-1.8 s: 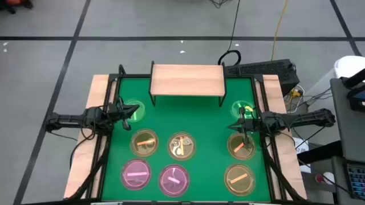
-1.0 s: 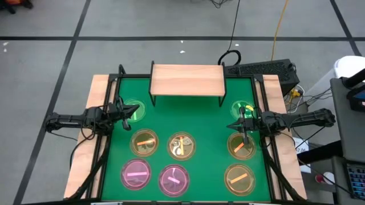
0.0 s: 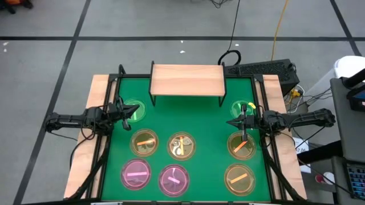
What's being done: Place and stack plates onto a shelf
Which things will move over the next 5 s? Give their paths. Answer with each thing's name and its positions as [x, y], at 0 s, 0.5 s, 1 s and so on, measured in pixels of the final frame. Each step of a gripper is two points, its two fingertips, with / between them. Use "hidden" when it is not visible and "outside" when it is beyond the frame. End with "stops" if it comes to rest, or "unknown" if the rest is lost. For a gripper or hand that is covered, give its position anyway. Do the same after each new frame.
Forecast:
robot's right gripper: [226, 123]/[226, 123] [226, 123]/[226, 123] [227, 122]/[227, 122] [232, 117]/[232, 117] [220, 126]/[220, 126] [214, 128]/[214, 126] [215, 127]/[215, 123] [205, 141]/[204, 138] [202, 145]/[201, 141] [200, 151]/[198, 147] [195, 154]/[192, 149]

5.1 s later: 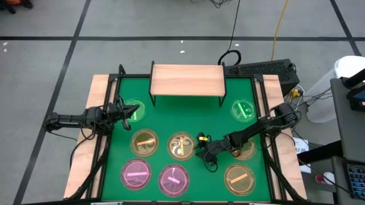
orange translucent plate: [181, 146] [180, 144] [189, 134] [189, 134] [189, 134] [190, 133] [196, 118] [206, 85] [207, 78] stops
robot's right gripper: [194, 154]/[192, 149] [192, 149]/[192, 148] [192, 149]/[192, 149] [198, 147]/[198, 146] [200, 145]/[198, 140] [197, 142]/[197, 141] [198, 135]/[198, 135] [210, 93]/[210, 93] [204, 91]/[204, 91] [202, 89]/[202, 89] [203, 91]/[204, 88]

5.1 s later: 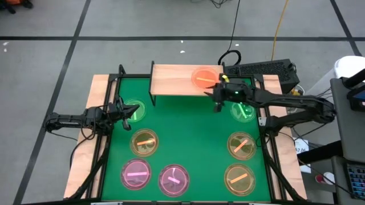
robot's left gripper: [140, 106]/[140, 106] [140, 106]/[140, 106] [140, 106]/[140, 106] [138, 107]/[138, 107] [152, 107]/[152, 107] [159, 108]/[159, 108] [152, 115]/[152, 116] [144, 126]/[144, 126] [140, 132]/[141, 133] stops
robot's right gripper: [204, 91]/[205, 87] [214, 108]/[214, 103] [214, 123]/[213, 119] [219, 123]/[218, 119] stops

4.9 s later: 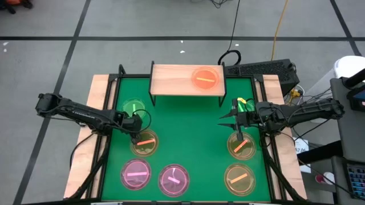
orange translucent plate: [144, 143] [149, 143] [170, 121] [190, 91] [204, 73] [206, 74] [205, 78] stops
robot's left gripper: [137, 131]/[139, 134] [143, 133]/[143, 133] [162, 112]/[162, 112] [179, 75]/[179, 75] [195, 68]/[195, 68] [194, 66]/[195, 67] [194, 66]/[195, 67] [189, 63]/[190, 66] [179, 94]/[180, 97] [174, 107]/[175, 110] [174, 106]/[175, 109]
robot's right gripper: [218, 123]/[218, 119] [218, 123]/[218, 119] [220, 121]/[220, 117] [226, 119]/[226, 114] [226, 120]/[226, 115] [226, 120]/[226, 115] [226, 120]/[226, 115] [226, 120]/[225, 116] [224, 117]/[224, 113] [227, 119]/[228, 115] [234, 118]/[236, 115]

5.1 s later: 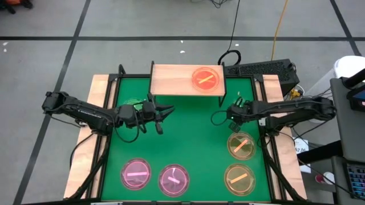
green translucent plate: [243, 110] [243, 110] [243, 110] [240, 112] [227, 121] [213, 117] [207, 91] [205, 77] stops
robot's right gripper: [236, 118]/[237, 115] [233, 120]/[235, 117] [234, 118]/[236, 115] [234, 119]/[234, 119] [227, 129]/[227, 129] [218, 124]/[218, 124] [207, 96]/[207, 95] [202, 85]/[202, 85] [201, 85]/[202, 83] [201, 88]/[203, 84] [206, 91]/[207, 86]

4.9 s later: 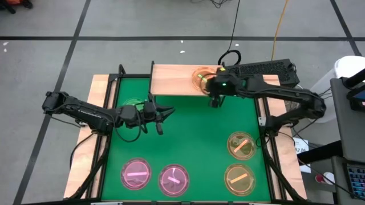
pink translucent plate: [174, 181] [174, 181] [174, 181] [174, 181] [174, 181] [174, 181] [174, 181] [181, 172] [192, 112] [200, 88] [208, 76]
robot's left gripper: [175, 108]/[175, 111] [173, 128]/[173, 131] [166, 153]/[166, 155] [167, 165]/[167, 167] [167, 164]/[167, 166] [167, 165]/[167, 167] [169, 168]/[170, 170] [174, 162]/[174, 162] [183, 101]/[183, 101] [190, 70]/[190, 70] [195, 69]/[195, 69]
robot's right gripper: [204, 89]/[205, 84] [214, 108]/[214, 103] [215, 110]/[215, 105] [215, 110]/[215, 105] [215, 110]/[215, 105] [215, 110]/[215, 105] [215, 109]/[215, 105] [214, 111]/[215, 106] [217, 107]/[217, 101] [222, 104]/[223, 98] [222, 105]/[222, 99]

